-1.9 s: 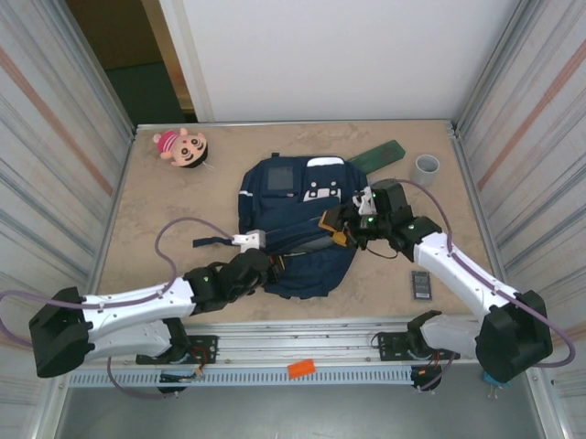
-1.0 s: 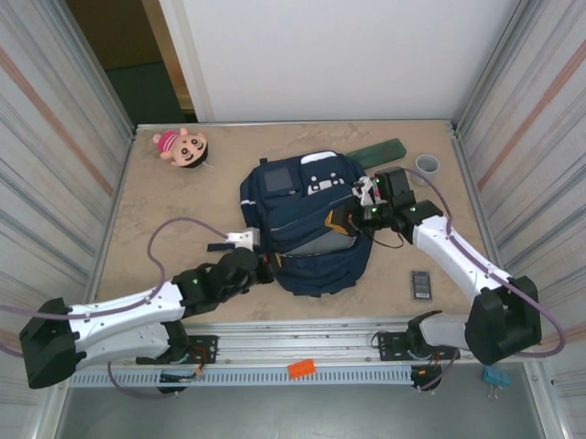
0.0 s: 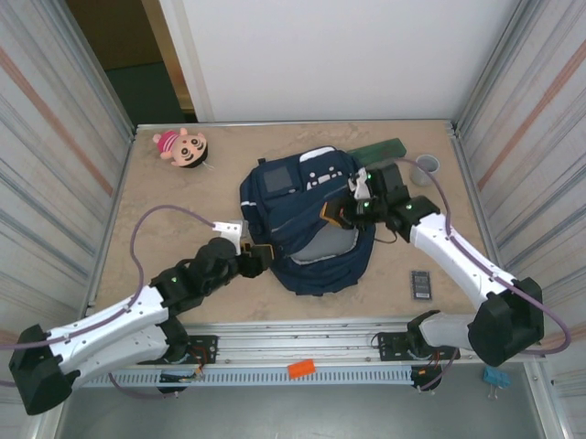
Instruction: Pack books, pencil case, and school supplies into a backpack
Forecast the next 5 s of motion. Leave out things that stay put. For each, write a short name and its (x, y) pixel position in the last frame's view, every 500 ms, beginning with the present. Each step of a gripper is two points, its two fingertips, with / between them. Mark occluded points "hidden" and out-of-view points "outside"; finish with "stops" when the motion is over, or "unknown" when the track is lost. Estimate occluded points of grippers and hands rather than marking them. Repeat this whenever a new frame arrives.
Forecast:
navy blue backpack: (309, 220) (312, 223) (317, 223) (322, 223) (327, 224) (327, 228) (310, 229) (292, 226) (286, 225) stops
robot's left gripper: (250, 242)/(269, 244) (267, 248)/(286, 256) (289, 247)/(297, 254) (306, 255)/(307, 256) (313, 256)/(313, 257) (276, 224)/(276, 224) (232, 215)/(254, 215) (195, 223)/(219, 217) (219, 225)/(242, 220) (258, 209)/(281, 208) (242, 190)/(264, 187)
robot's right gripper: (322, 213)/(323, 215) (323, 201)/(324, 203) (323, 199)/(325, 201) (327, 205)/(337, 215) (334, 225)/(336, 226) (343, 204)/(345, 205) (310, 202)/(312, 203) (268, 209)/(278, 215) (295, 249)/(315, 258) (356, 209)/(377, 220) (365, 166)/(382, 177)

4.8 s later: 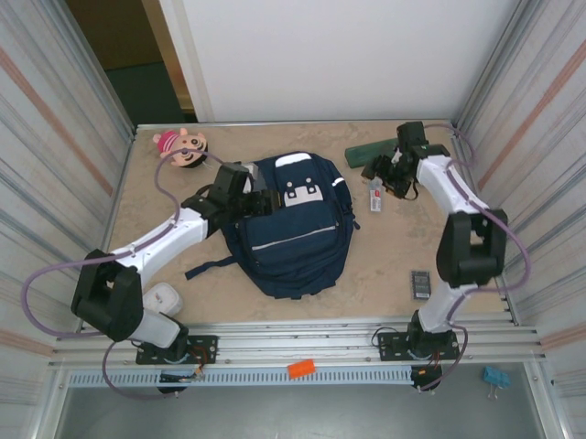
green pencil case: (375, 153) (375, 153) (376, 155) (377, 171) (386, 206) (392, 229) (387, 220) (380, 205) (378, 203) (380, 203) (385, 203)
small clear stationery box with red and white label: (375, 195) (375, 195) (375, 195) (376, 199) (384, 227) (391, 247) stops
robot's left gripper: (252, 198)/(274, 196) (236, 182)/(258, 178) (234, 185)/(255, 181) (234, 186)/(255, 181) (231, 193)/(251, 188) (233, 195)/(253, 190) (233, 194)/(253, 189) (232, 194)/(253, 189) (231, 195)/(252, 190) (228, 196)/(249, 191) (228, 201)/(249, 196)
robot's right gripper: (367, 176)/(386, 189) (357, 151)/(372, 160) (351, 133)/(364, 141) (354, 157)/(367, 165) (357, 197)/(372, 205) (380, 209)/(402, 225) (391, 208)/(410, 228) (376, 182)/(400, 197) (369, 196)/(396, 211) (360, 195)/(386, 208) (373, 203)/(399, 214)

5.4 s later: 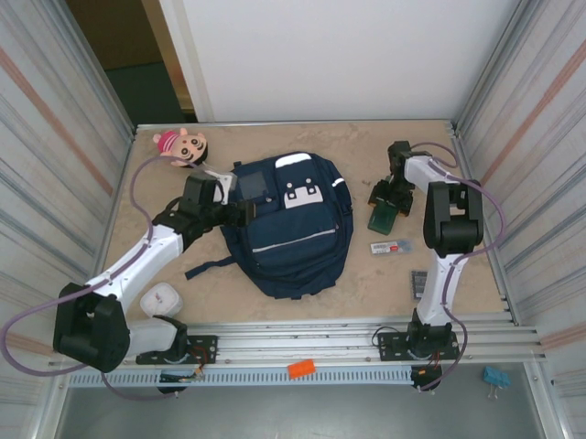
green pencil case: (388, 203) (386, 189) (385, 207) (355, 218) (326, 229) (306, 234) (298, 229) (291, 224) (287, 220) stops
robot's left gripper: (229, 203)/(251, 205) (284, 234)/(295, 260) (295, 237)/(295, 239) (290, 215)/(291, 216) (292, 207)/(293, 208) (288, 204)/(290, 205) (278, 198)/(280, 199) (276, 203)/(277, 204) stops
robot's right gripper: (376, 205)/(397, 212) (376, 188)/(394, 198) (374, 205)/(391, 215) (366, 211)/(381, 222) (317, 236)/(331, 250) (292, 212)/(303, 229) (294, 215)/(305, 233) (360, 216)/(376, 236) (382, 240)/(404, 259) (379, 236)/(401, 252) (376, 233)/(400, 249)

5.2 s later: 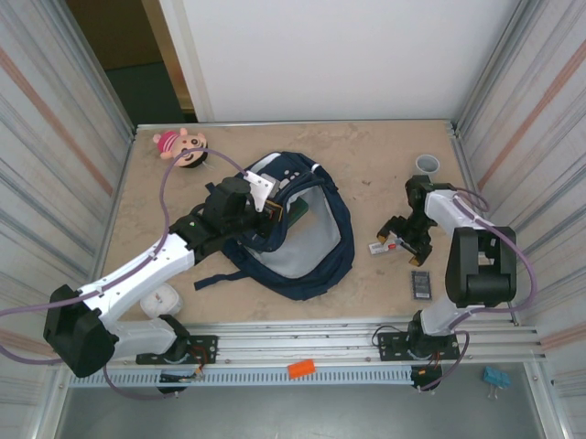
navy blue backpack: (286, 225) (286, 225) (286, 225) (286, 225) (286, 225) (286, 225) (284, 225) (283, 225) (279, 225) (271, 224) (266, 223)
small clear stationery box with red and white label: (388, 245) (385, 242) (384, 239) (384, 238) (382, 230) (325, 236) (309, 244) (294, 252) hidden hidden hidden
robot's left gripper: (277, 203)/(279, 204) (276, 203)/(278, 203) (276, 203)/(278, 204) (276, 204)/(278, 205) (273, 206)/(275, 207) (273, 206)/(274, 206) (273, 206)/(274, 206) (284, 216)/(286, 217) (277, 226)/(297, 235) (245, 235)/(266, 238) (245, 235)/(266, 237)
robot's right gripper: (385, 243)/(409, 260) (373, 232)/(396, 248) (371, 225)/(395, 237) (373, 239)/(392, 243) (376, 227)/(390, 230) (313, 230)/(325, 236) (290, 219)/(304, 231) (330, 203)/(346, 218) (326, 230)/(346, 238) (307, 253)/(325, 261) (296, 249)/(314, 254)

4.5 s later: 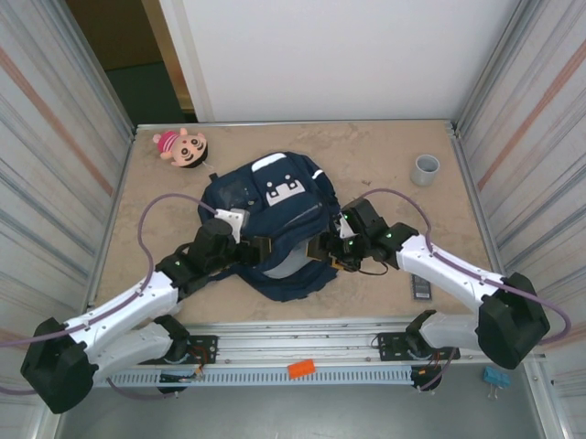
navy blue backpack: (271, 224) (266, 223) (266, 223) (266, 219) (269, 220) (282, 221) stops
robot's left gripper: (246, 234)/(267, 237) (246, 235)/(266, 237) (199, 231)/(220, 223) (194, 243)/(216, 233) (196, 244)/(218, 235) (217, 226)/(234, 235) (233, 237)/(241, 252) (247, 237)/(247, 238) (251, 235)/(251, 235) (261, 236)/(261, 236) (240, 240)/(252, 241)
robot's right gripper: (308, 254)/(327, 262) (297, 248)/(315, 254) (263, 251)/(278, 233) (263, 253)/(266, 245) (278, 232)/(279, 231) (300, 222)/(300, 221) (301, 224)/(302, 223) (305, 223)/(305, 222) (310, 220)/(310, 219) (308, 222)/(309, 222) (312, 217)/(313, 216)

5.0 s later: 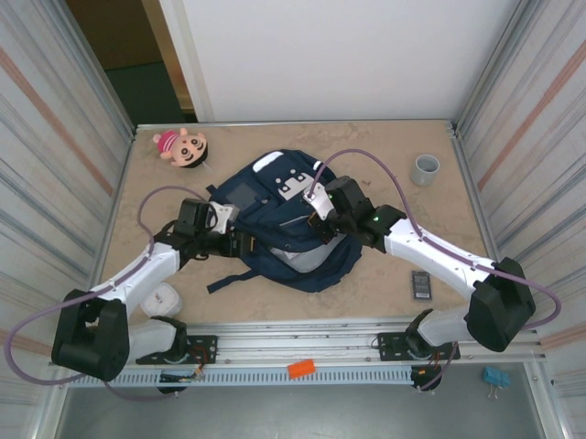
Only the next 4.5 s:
navy blue backpack: (287, 220) (287, 220) (288, 219) (289, 219) (289, 219) (289, 218) (285, 217) (282, 216) (277, 212) (282, 211)
robot's left gripper: (240, 239)/(252, 241) (253, 238)/(257, 239) (257, 236)/(258, 236) (262, 242)/(263, 242) (260, 251)/(261, 251) (261, 248)/(262, 248) (266, 252)/(266, 252) (283, 266)/(285, 267) (287, 251)/(299, 266) (267, 230)/(280, 256)
robot's right gripper: (312, 217)/(313, 216) (312, 217)/(313, 216) (314, 216)/(315, 215) (317, 218)/(318, 218) (326, 237)/(339, 241) (317, 248)/(327, 261) (313, 248)/(315, 251) (310, 244)/(311, 246) (308, 223)/(309, 224) (308, 218)/(309, 219)

